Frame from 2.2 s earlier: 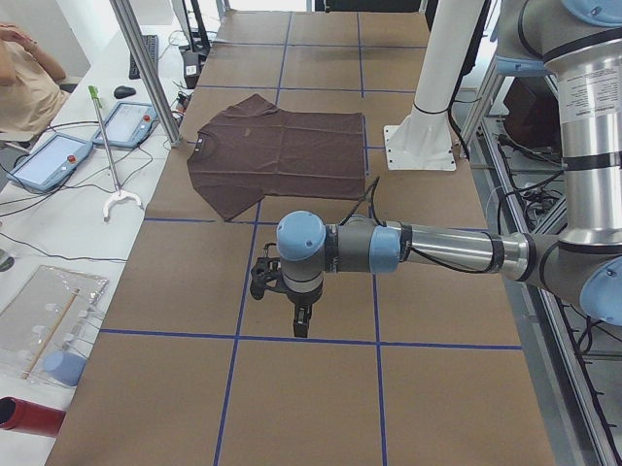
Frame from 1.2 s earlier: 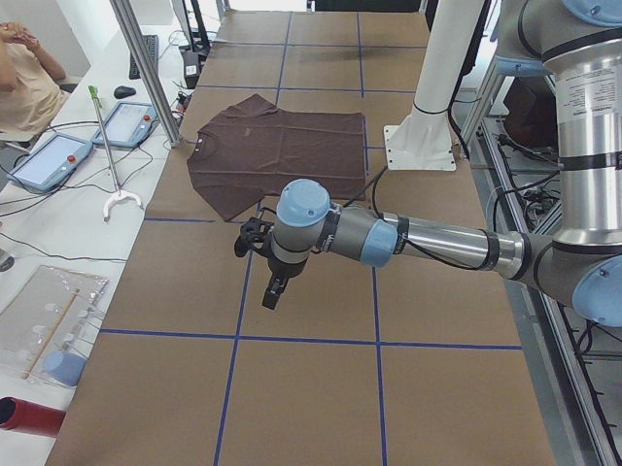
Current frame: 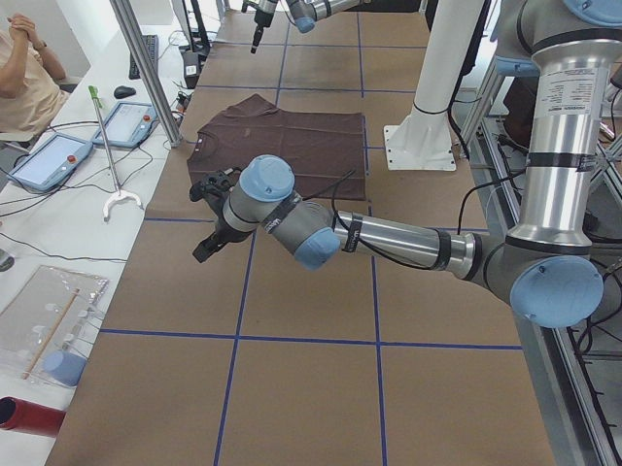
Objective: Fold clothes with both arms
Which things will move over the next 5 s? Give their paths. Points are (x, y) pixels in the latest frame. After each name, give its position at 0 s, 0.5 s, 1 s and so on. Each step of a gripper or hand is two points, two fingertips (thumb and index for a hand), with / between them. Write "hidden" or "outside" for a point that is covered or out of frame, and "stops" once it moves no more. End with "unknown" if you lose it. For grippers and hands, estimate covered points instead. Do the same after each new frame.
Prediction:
human hand on the left: (17, 22)/(13, 16) (20, 18)/(14, 10) (21, 23)/(17, 16) (22, 29)/(20, 22) (23, 32)/(20, 26) stops
human hand on the right: (18, 23)/(12, 17) (21, 21)/(15, 12) (20, 23)/(14, 16) (19, 26)/(13, 21) (18, 29)/(11, 26) (17, 32)/(9, 30) stops
robot's left gripper: (203, 257)/(231, 236) (203, 255)/(232, 235) (203, 255)/(232, 235) (203, 255)/(232, 235) (203, 255)/(232, 235) (203, 255)/(232, 235) (203, 256)/(232, 235) (203, 256)/(232, 235) (202, 254)/(231, 234) (218, 224)/(243, 206) (223, 207)/(235, 189)
robot's right gripper: (253, 55)/(255, 49) (251, 85)/(255, 80) (252, 95)/(255, 90) (253, 98)/(256, 93) (254, 99)/(256, 94) (252, 98)/(252, 97) (246, 103)/(246, 103) (246, 116)/(246, 116) (241, 118)/(246, 111) (236, 94)/(241, 83) (245, 53)/(246, 45)

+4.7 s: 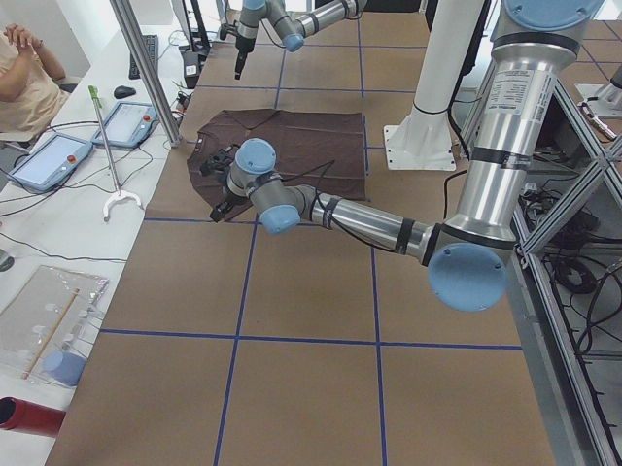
robot's left gripper: (219, 217)/(239, 198) (224, 205)/(232, 189) (222, 211)/(226, 200) (223, 219)/(226, 209) (225, 220)/(228, 211) (227, 215)/(228, 214) (226, 200)/(226, 199) (239, 172)/(239, 171) (243, 170)/(244, 167) (245, 171)/(251, 154) (261, 169)/(267, 150)
robot's right gripper: (238, 80)/(241, 70) (251, 42)/(250, 35) (259, 33)/(257, 26) (260, 33)/(258, 26) (260, 33)/(259, 26) (261, 33)/(259, 26) (261, 33)/(260, 26) (262, 33)/(260, 26) (261, 33)/(260, 26) (262, 39)/(263, 33) (288, 64)/(292, 58)

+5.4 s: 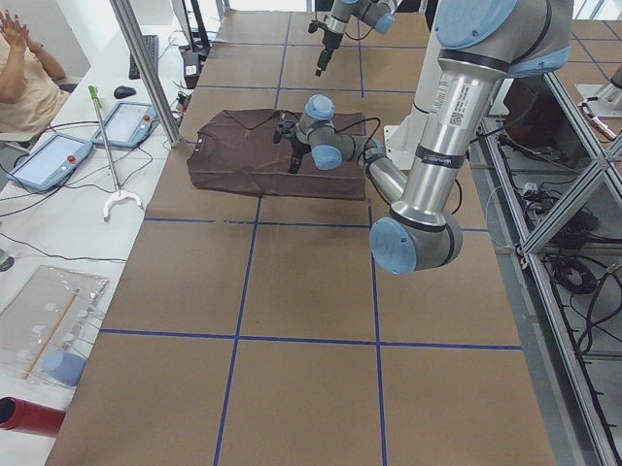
robot's left gripper: (289, 172)/(294, 152) (334, 186)/(334, 167) (355, 196)/(354, 182) (358, 198)/(356, 186) (358, 199)/(356, 187) (358, 200)/(356, 189) (358, 199)/(357, 192) (358, 195)/(358, 195) (358, 193)/(358, 193) stops
robot's right gripper: (316, 76)/(321, 71) (344, 86)/(349, 81) (348, 88)/(353, 83) (348, 88)/(352, 83) (348, 88)/(352, 83) (348, 88)/(352, 83) (348, 88)/(352, 83) (349, 89)/(353, 84) (351, 101)/(355, 96) (356, 114)/(359, 109) (357, 116)/(361, 110)

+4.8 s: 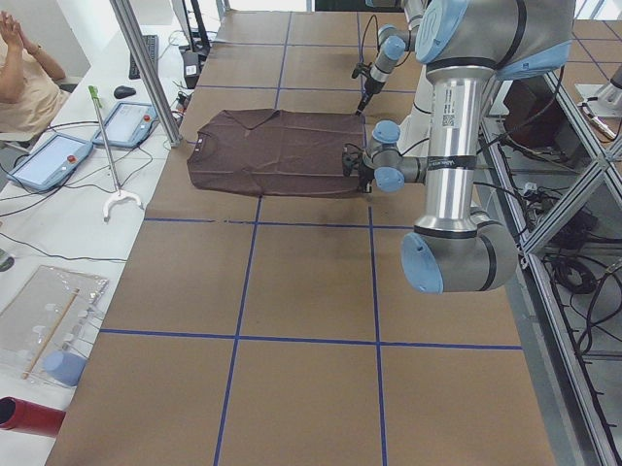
dark brown T-shirt: (278, 153) (278, 153) (281, 152) (288, 149) (296, 145) (297, 149) (297, 154) (297, 159) (294, 159) (290, 158) (288, 157)
robot's left gripper: (359, 190)/(359, 190) (359, 190)/(359, 189) (359, 189)/(359, 188) (359, 184)/(359, 184) (379, 139)/(379, 139) (385, 124)/(385, 124) (335, 136)/(335, 136) (294, 151)/(294, 151) (263, 178)/(263, 178) (254, 187)/(254, 187) (253, 187)/(253, 187)
robot's right gripper: (357, 116)/(361, 110) (357, 117)/(360, 111) (357, 116)/(359, 114) (356, 113)/(356, 112) (366, 77)/(366, 77) (368, 65)/(368, 65) (330, 78)/(331, 77) (297, 91)/(297, 91) (279, 103)/(280, 102) (277, 104)/(277, 104) (272, 102)/(272, 101)

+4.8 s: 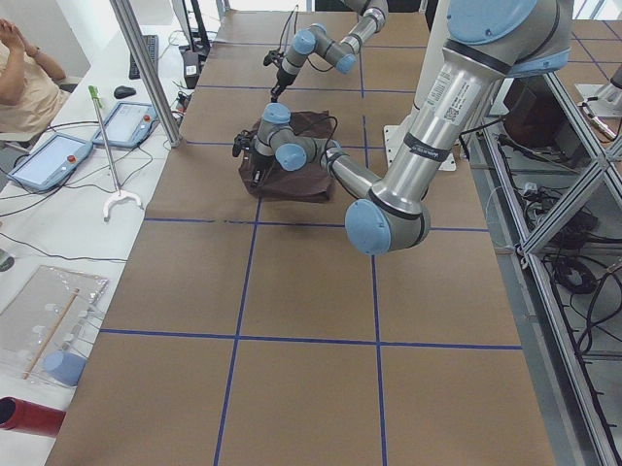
dark brown T-shirt: (288, 157) (288, 157) (288, 157) (288, 157) (288, 157) (288, 157) (288, 158) (288, 158) (279, 164) (259, 169) (249, 173)
robot's left gripper: (253, 187)/(253, 187) (253, 187)/(253, 187) (256, 189)/(262, 178) (279, 207)/(286, 188) (310, 202)/(312, 188) (322, 199)/(323, 186) (327, 195)/(327, 190) (326, 194)/(326, 194) (285, 206)/(286, 206) (219, 207)/(219, 207) (190, 207)/(190, 207)
robot's right gripper: (274, 102)/(274, 101) (272, 104)/(272, 103) (268, 102)/(273, 95) (267, 100)/(274, 89) stops

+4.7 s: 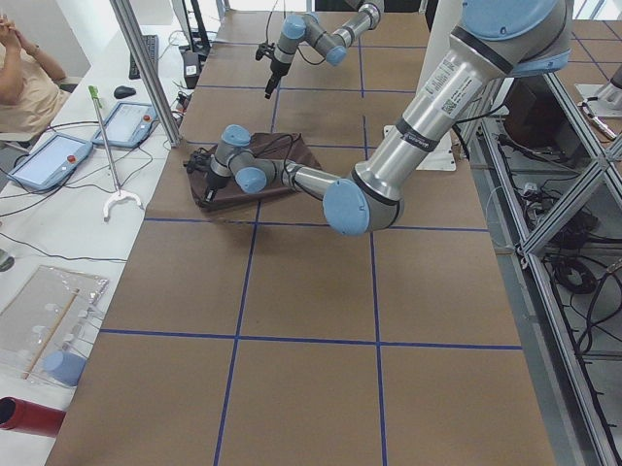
dark brown T-shirt: (252, 171) (248, 175) (243, 179) (239, 182) (239, 183) (239, 183) (240, 181) (251, 173) (276, 155) (301, 138) (302, 138)
robot's left gripper: (204, 206)/(204, 205) (188, 209)/(190, 207) (193, 208)/(204, 194) (195, 206)/(208, 190) (195, 206)/(208, 190) (196, 208)/(208, 192) (196, 210)/(209, 193) (197, 207)/(210, 191) (198, 203)/(210, 187) stops
robot's right gripper: (268, 99)/(274, 88) (271, 102)/(277, 92) (260, 118)/(268, 110) (251, 137)/(258, 131) (253, 143)/(260, 137) (256, 144)/(261, 139) (258, 142)/(259, 142) (276, 134)/(276, 134) (313, 117)/(313, 117) (325, 108)/(325, 108) (328, 111)/(328, 104)

